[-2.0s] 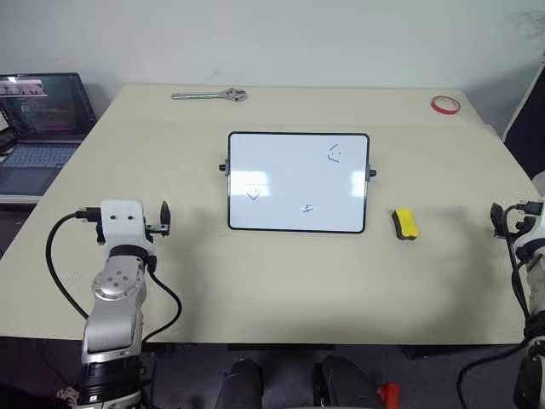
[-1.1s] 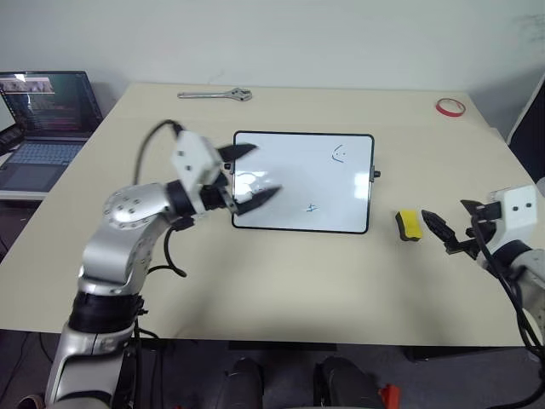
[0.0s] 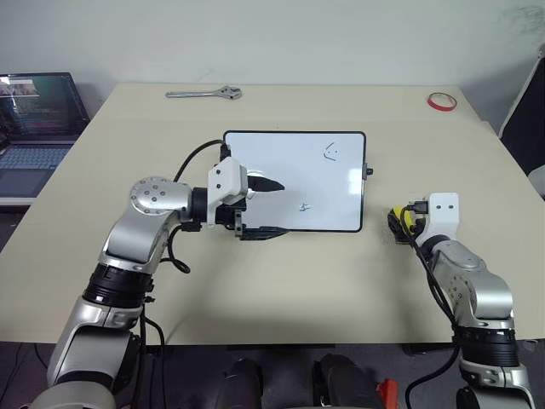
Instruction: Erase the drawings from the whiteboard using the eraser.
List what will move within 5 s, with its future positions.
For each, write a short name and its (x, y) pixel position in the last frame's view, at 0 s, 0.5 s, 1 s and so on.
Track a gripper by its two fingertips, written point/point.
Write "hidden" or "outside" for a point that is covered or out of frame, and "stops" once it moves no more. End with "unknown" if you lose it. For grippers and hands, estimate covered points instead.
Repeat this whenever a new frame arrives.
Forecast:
yellow and black eraser: (404, 223) (404, 222) (384, 196) (346, 151) (331, 150) (333, 143) (345, 142) (332, 166) (329, 153) (329, 150) (343, 170)
left gripper: (289, 230)/(285, 188) (289, 228)/(282, 187) (283, 206)/(268, 169) (283, 193)/(263, 158) (282, 197)/(263, 163) (281, 199)/(262, 165) (282, 199)/(263, 165) (284, 200)/(265, 164) (283, 202)/(264, 167) (281, 204)/(262, 170) (271, 212)/(251, 180)
right gripper: (388, 213)/(419, 209) (392, 212)/(410, 209) (366, 192)/(387, 187) (330, 149)/(350, 141) (319, 148)/(337, 140) (322, 143)/(338, 135) (335, 141)/(351, 134) (321, 167)/(337, 158) (318, 154)/(335, 144) (318, 151)/(334, 141) (328, 169)/(346, 160)

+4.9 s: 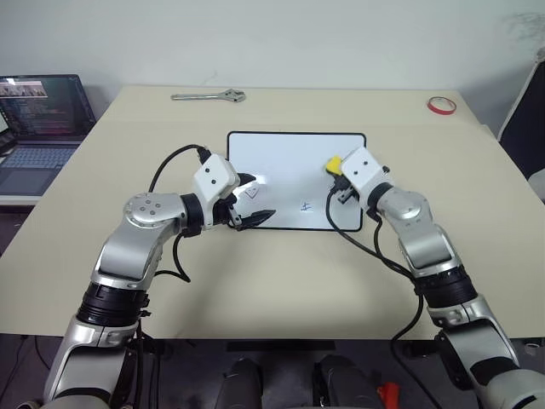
yellow and black eraser: (339, 170) (357, 169) (354, 228) (328, 211) (311, 210) (316, 220) (327, 201) (331, 203) (331, 235) (290, 206) (259, 197)
left gripper: (276, 210)/(256, 178) (251, 217)/(227, 189) (240, 239)/(216, 213) (246, 248)/(222, 221) (248, 254)/(227, 224) (251, 254)/(230, 224) (252, 253)/(232, 223) (230, 236)/(205, 212) (212, 228)/(182, 209) (211, 226)/(180, 207) (216, 234)/(187, 213)
right gripper: (326, 170)/(343, 161) (337, 164)/(358, 157) (332, 225)/(353, 216) (311, 210)/(328, 200) (300, 215)/(310, 201) (307, 226)/(313, 211) (318, 207)/(327, 193) (313, 203)/(330, 192) (309, 236)/(325, 223) (271, 208)/(287, 195) (251, 203)/(259, 188)

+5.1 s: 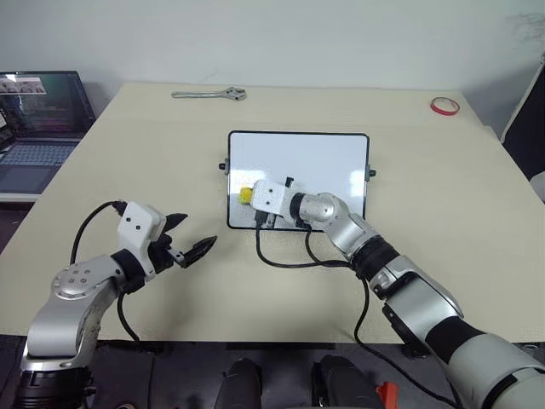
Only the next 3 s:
yellow and black eraser: (254, 197) (260, 188) (312, 200) (403, 188) (403, 227) (403, 228) (410, 232)
left gripper: (217, 236)/(188, 215) (215, 237)/(187, 217) (251, 244)/(229, 216) (308, 253)/(297, 216) (356, 251)/(353, 211) (313, 254)/(300, 222) (222, 228)/(186, 221)
right gripper: (249, 204)/(254, 188) (255, 195)/(260, 180) (303, 202)/(314, 192) (387, 180)/(410, 181) (389, 219)/(410, 214) (401, 188)/(442, 188) (391, 240)/(428, 235)

